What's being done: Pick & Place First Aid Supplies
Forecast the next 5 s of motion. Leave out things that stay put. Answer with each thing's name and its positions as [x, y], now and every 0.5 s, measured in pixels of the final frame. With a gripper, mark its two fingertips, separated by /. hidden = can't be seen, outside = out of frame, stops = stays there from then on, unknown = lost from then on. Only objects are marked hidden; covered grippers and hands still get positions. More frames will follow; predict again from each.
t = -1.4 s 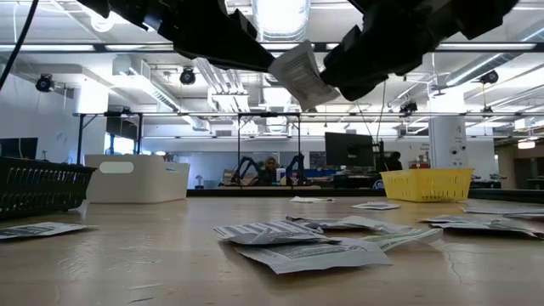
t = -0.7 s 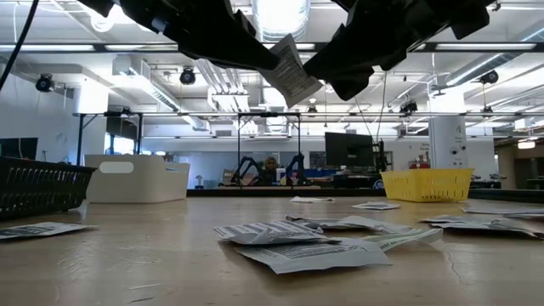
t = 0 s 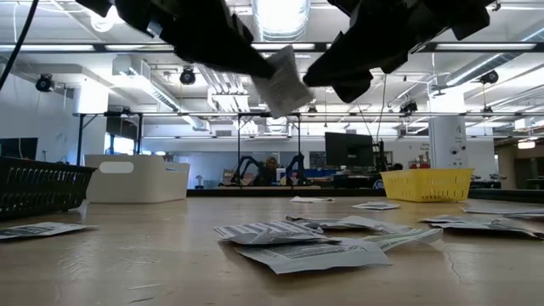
small white printed packet: [282, 82] [236, 92] [190, 103] [154, 120] [137, 144] [127, 162] hidden hidden hidden hidden hidden
robot's left gripper: [271, 73]/[271, 73] [217, 97]/[217, 97] [177, 91]/[177, 91] [157, 111]/[157, 111] [132, 141]/[132, 141] [129, 154]/[130, 155] [139, 147]/[142, 150] [174, 119]/[178, 120] [221, 102]/[224, 101] [280, 136]/[281, 133] [297, 162]/[297, 159]
robot's right gripper: [312, 76]/[308, 82] [366, 119]/[356, 127] [382, 116]/[373, 121] [391, 114]/[385, 118] [391, 114]/[385, 118] [391, 113]/[384, 117] [395, 115]/[388, 119] [407, 120]/[401, 124] [401, 124]/[395, 127] [390, 119]/[385, 122] [387, 120]/[382, 122]

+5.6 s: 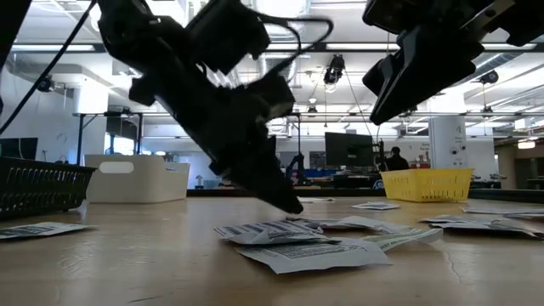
wrapped adhesive bandage: [309, 220] [304, 216] [299, 211] [297, 211] [294, 212] [295, 211] [297, 210] [300, 209] [304, 206] stops
robot's left gripper: [295, 208]/[297, 208] [285, 208]/[292, 207] [289, 212]/[296, 209] [281, 223]/[288, 220] [279, 226]/[285, 223] stops
robot's right gripper: [382, 118]/[377, 121] [385, 130]/[378, 131] [374, 137]/[368, 135] [348, 118]/[344, 117] [349, 159]/[344, 156] [337, 206]/[329, 200] [321, 226]/[309, 212] [318, 218]/[312, 209] [327, 221]/[321, 211] [322, 223]/[318, 212] [318, 222]/[315, 213]

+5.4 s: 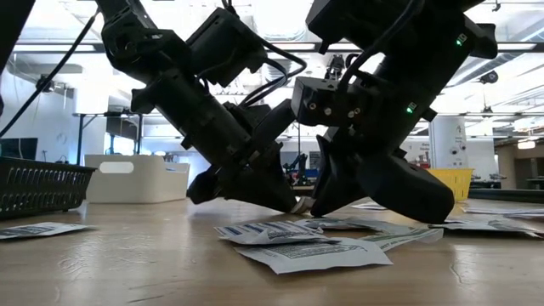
wrapped adhesive bandage: [302, 206] [285, 209] [277, 209] [276, 209] [277, 209] [280, 206] [284, 204] [307, 193] [321, 164] [334, 131] [322, 131]
long white bandage wrapper: [354, 224] [354, 224] [354, 224] [346, 224] [337, 223] [340, 223] stops
robot's left gripper: [280, 224]/[286, 222] [276, 208]/[281, 206] [259, 215]/[265, 213] [258, 217]/[263, 215] [257, 217]/[263, 215] [257, 220]/[263, 218] [257, 210]/[263, 208] [262, 170]/[266, 168] [276, 139]/[278, 137] [293, 116]/[294, 113] [297, 107]/[297, 103]
robot's right gripper: [318, 215]/[316, 212] [318, 215]/[317, 212] [304, 215]/[300, 206] [286, 213]/[286, 200] [287, 218]/[289, 207] [296, 218]/[297, 211] [294, 209]/[294, 209] [314, 191]/[314, 191] [343, 133]/[343, 133] [351, 121]/[351, 121] [340, 123]/[340, 123]

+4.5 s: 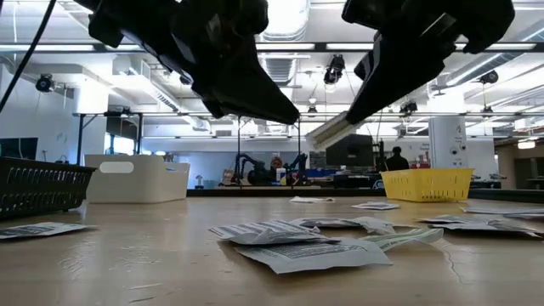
wrapped adhesive bandage: [334, 131] [322, 131] [317, 125] [316, 122] [314, 122] [315, 125] [312, 127] [304, 122] [289, 129] [269, 146] [237, 154]
robot's left gripper: [293, 116]/[294, 113] [297, 107]/[297, 103] [302, 109]/[302, 106] [302, 108]/[302, 105] [295, 118]/[295, 114] [297, 115]/[297, 111] [298, 116]/[299, 112] [295, 122]/[296, 118] [289, 130]/[290, 128] [280, 141]/[280, 141] [215, 168]/[215, 168]
robot's right gripper: [351, 121]/[351, 121] [340, 123]/[340, 123] [335, 113]/[335, 113] [328, 111]/[328, 112] [328, 111]/[328, 111] [331, 115]/[331, 115] [328, 121]/[328, 121] [325, 121]/[325, 121] [316, 110]/[316, 110] [322, 116]/[322, 119] [347, 139]/[343, 145]

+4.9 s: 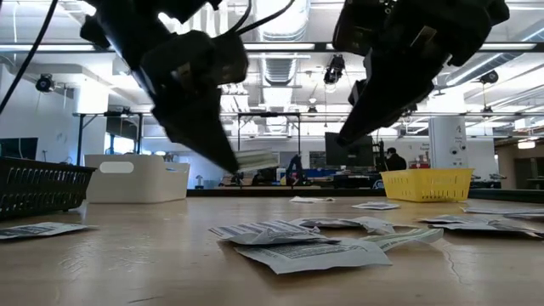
wrapped adhesive bandage: [252, 161] [177, 128] [107, 125] [58, 135] hidden hidden hidden hidden hidden hidden hidden
robot's left gripper: [234, 167]/[234, 167] [159, 132]/[159, 132] [82, 123]/[82, 123] [29, 139]/[29, 139] [9, 173]/[9, 173] [8, 183]/[12, 184] outside/[0, 165] [90, 108]/[94, 100] [165, 53]/[164, 42] [223, 89]/[218, 74] [256, 156]/[250, 147]
robot's right gripper: [344, 136]/[340, 143] [349, 142]/[346, 146] [350, 145]/[349, 147] [355, 149]/[353, 151] [355, 149]/[354, 151] [361, 157]/[359, 159] [369, 157]/[368, 159] [374, 123]/[373, 124] [384, 127]/[383, 128] [383, 134]/[382, 135] [381, 133]/[381, 134]

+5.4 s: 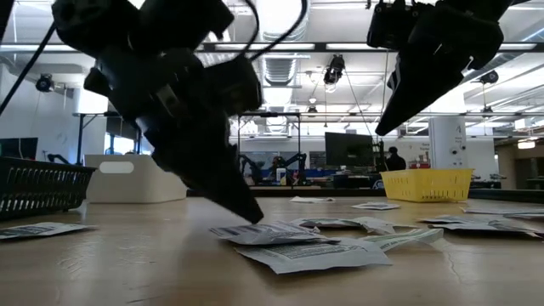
blue-striped white packet: [267, 232] [267, 232] [267, 232] [267, 233] [270, 223] [273, 220] [277, 219] stops
robot's left gripper: [255, 214]/[253, 209] [244, 231]/[246, 227] [276, 183]/[271, 176] [254, 232]/[250, 228] [232, 243]/[235, 245] [248, 220]/[257, 220] [281, 206]/[288, 204] [262, 199]/[267, 200] [262, 209]/[267, 210] [254, 218]/[260, 219] [252, 221]/[258, 222]
robot's right gripper: [381, 132]/[380, 133] [379, 131]/[378, 132] [381, 134]/[380, 135] [381, 135]/[380, 135] [381, 134]/[380, 135] [363, 123]/[362, 124] [353, 126]/[352, 127] [341, 157]/[338, 155] [326, 172]/[320, 168] [329, 204]/[323, 198] [311, 217]/[305, 212]

